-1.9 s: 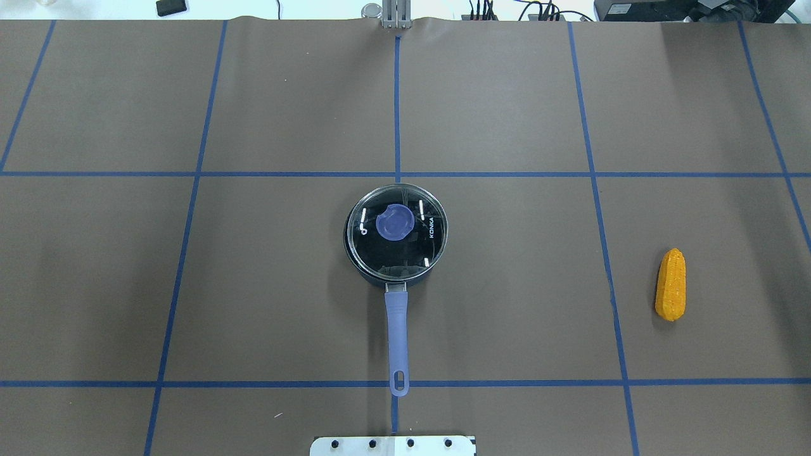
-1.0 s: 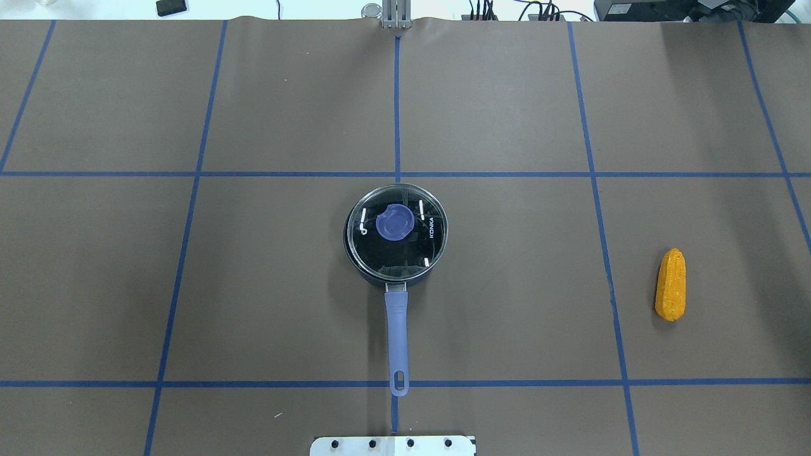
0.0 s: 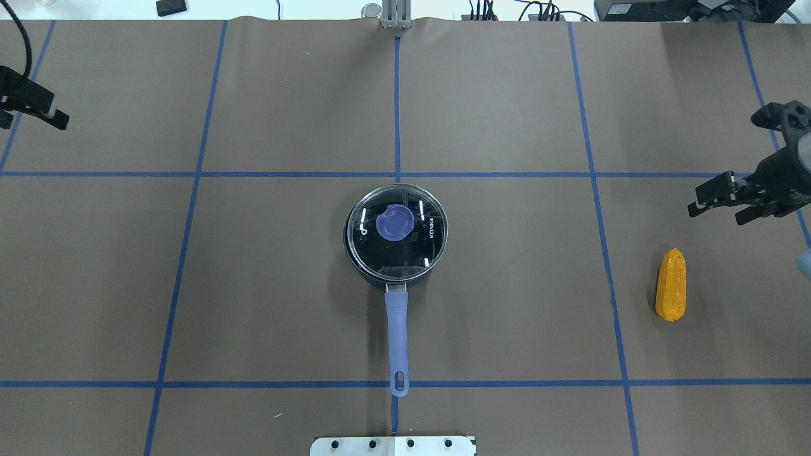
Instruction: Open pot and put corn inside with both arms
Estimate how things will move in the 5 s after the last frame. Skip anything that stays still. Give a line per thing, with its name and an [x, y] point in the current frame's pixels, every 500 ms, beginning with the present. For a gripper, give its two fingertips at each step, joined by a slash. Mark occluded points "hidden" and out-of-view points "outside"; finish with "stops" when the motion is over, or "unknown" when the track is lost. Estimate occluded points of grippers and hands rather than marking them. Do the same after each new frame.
yellow corn cob: [670, 284] [670, 284] [670, 284] [670, 284] [671, 284] [677, 285] [679, 266] [681, 248] [683, 230] [683, 227] [678, 221]
robot's left gripper: [12, 123]/[64, 124] [130, 153]/[185, 146] [219, 181]/[278, 171] [286, 207]/[344, 196] [312, 216]/[370, 206] [329, 218]/[385, 209] [344, 218]/[398, 210] [359, 223]/[411, 215] [370, 228]/[421, 221] [375, 230]/[417, 224] [381, 230]/[416, 226]
robot's right gripper: [691, 213]/[736, 220] [662, 248]/[708, 252] [675, 279]/[722, 281] [664, 288]/[712, 290] [658, 288]/[706, 289] [662, 289]/[691, 290] [662, 270]/[682, 272] [671, 243]/[691, 246] [673, 232]/[693, 236] [673, 228]/[694, 232] [670, 223]/[690, 227]

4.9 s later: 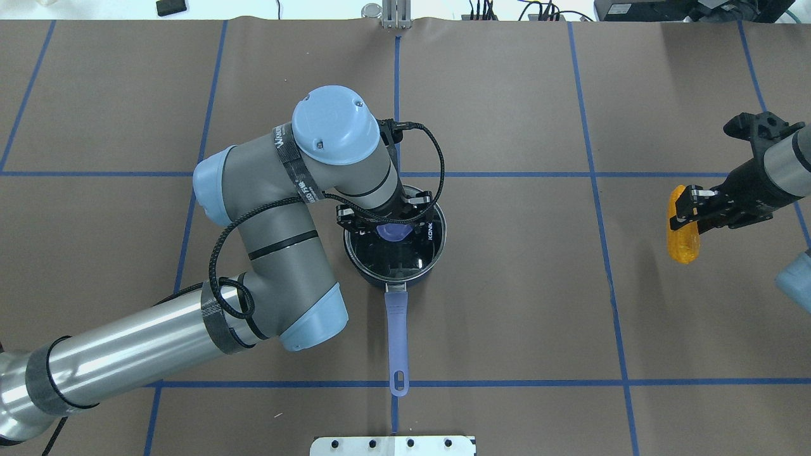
glass lid with blue knob: [395, 233] [377, 219] [274, 201] [183, 201] [118, 209] [92, 227] [83, 238] [83, 240] [86, 242] [89, 243] [93, 244]
yellow corn cob: [683, 224] [637, 203] [540, 198] [468, 211] [417, 218] [401, 220] [401, 228] [399, 236] [397, 240] stops
robot's left gripper: [380, 231]/[415, 226] [368, 216]/[405, 211] [252, 197]/[287, 198] [148, 189]/[180, 197] [93, 204]/[122, 215] [68, 222]/[95, 234] [59, 232]/[85, 244] [60, 234]/[87, 245] [60, 233]/[88, 245] [61, 231]/[93, 245] [54, 228]/[90, 244]
robot's right gripper: [672, 225]/[692, 229] [630, 200]/[650, 206] [527, 187]/[548, 197] [453, 199]/[474, 210] [406, 206]/[428, 217] [395, 206]/[416, 216] [396, 216]/[417, 225] [394, 222]/[415, 231] [389, 230]/[410, 239] [389, 233]/[409, 241] [378, 210]/[422, 227]

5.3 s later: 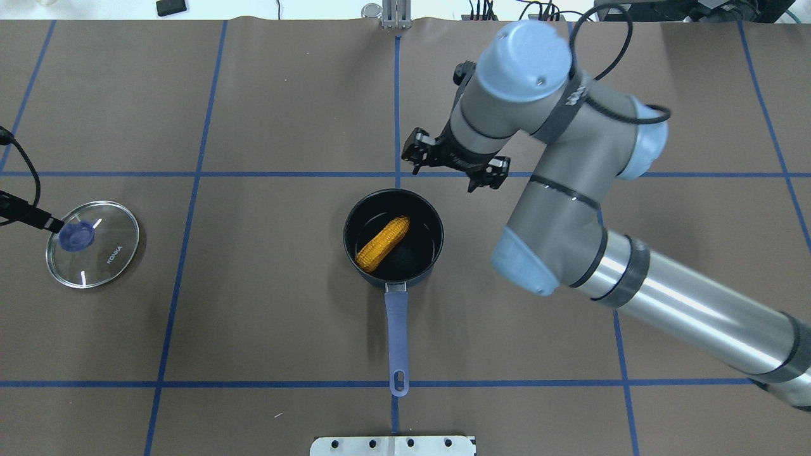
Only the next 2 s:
robot's left gripper: [24, 213]/[60, 228] outside outside outside outside
robot's right gripper: [417, 172]/[467, 188] [518, 141]/[567, 147] [653, 130]/[699, 127] outside outside

